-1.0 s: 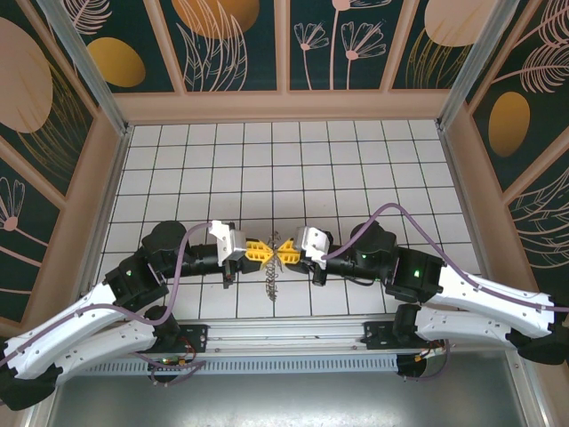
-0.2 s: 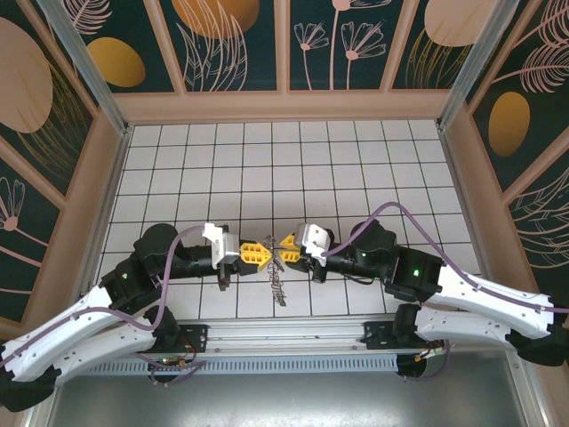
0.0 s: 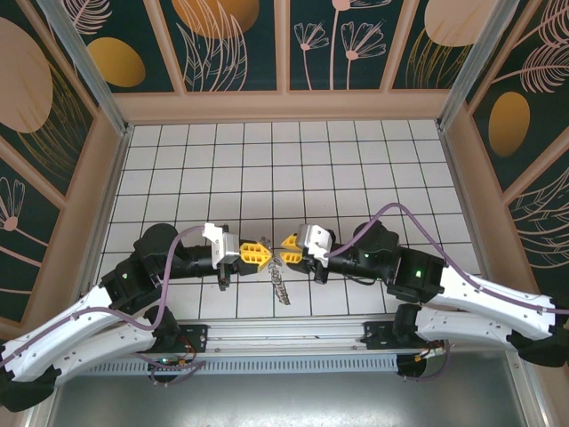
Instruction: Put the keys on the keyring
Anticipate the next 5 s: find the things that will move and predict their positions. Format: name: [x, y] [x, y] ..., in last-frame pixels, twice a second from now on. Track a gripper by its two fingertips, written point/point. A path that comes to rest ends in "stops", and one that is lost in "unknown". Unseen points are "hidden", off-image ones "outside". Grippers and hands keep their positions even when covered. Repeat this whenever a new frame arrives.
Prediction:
metal keyring plate with rings: [276, 269] [278, 269] [276, 271] [275, 270] [276, 271] [274, 264] [272, 246] [290, 226] [279, 187] [266, 183] [268, 206]
robot's left gripper: [271, 255]/[271, 255] [276, 255]/[276, 255] [276, 259]/[276, 259] [276, 260]/[276, 260] [276, 260]/[276, 260] [273, 253]/[273, 253] [269, 237]/[274, 251] [247, 222]/[259, 235] [234, 221]/[252, 232] stops
robot's right gripper: [281, 253]/[283, 246] [286, 257]/[289, 244] [286, 268]/[289, 253] [280, 273]/[282, 256] [280, 262]/[281, 260] [285, 248]/[285, 248] [276, 226]/[276, 226] [291, 200]/[291, 200] [284, 175]/[284, 175] [258, 169]/[258, 169] [285, 220]/[285, 220]

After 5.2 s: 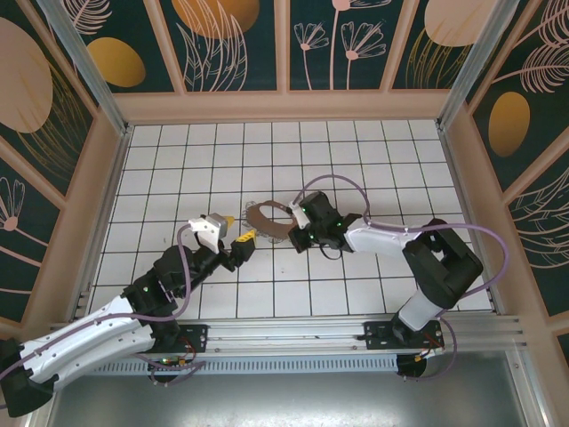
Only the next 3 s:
robot's left gripper: [234, 219]/[253, 231] [234, 219]/[255, 231] [228, 212]/[259, 226] [186, 200]/[221, 199] [148, 198]/[181, 188] [152, 196]/[184, 190] [151, 194]/[183, 189]
robot's right gripper: [292, 236]/[292, 236] [298, 243]/[299, 243] [304, 226]/[332, 214] [376, 196]/[409, 199] [389, 195]/[419, 201] [394, 199]/[423, 207] [389, 190]/[418, 196]

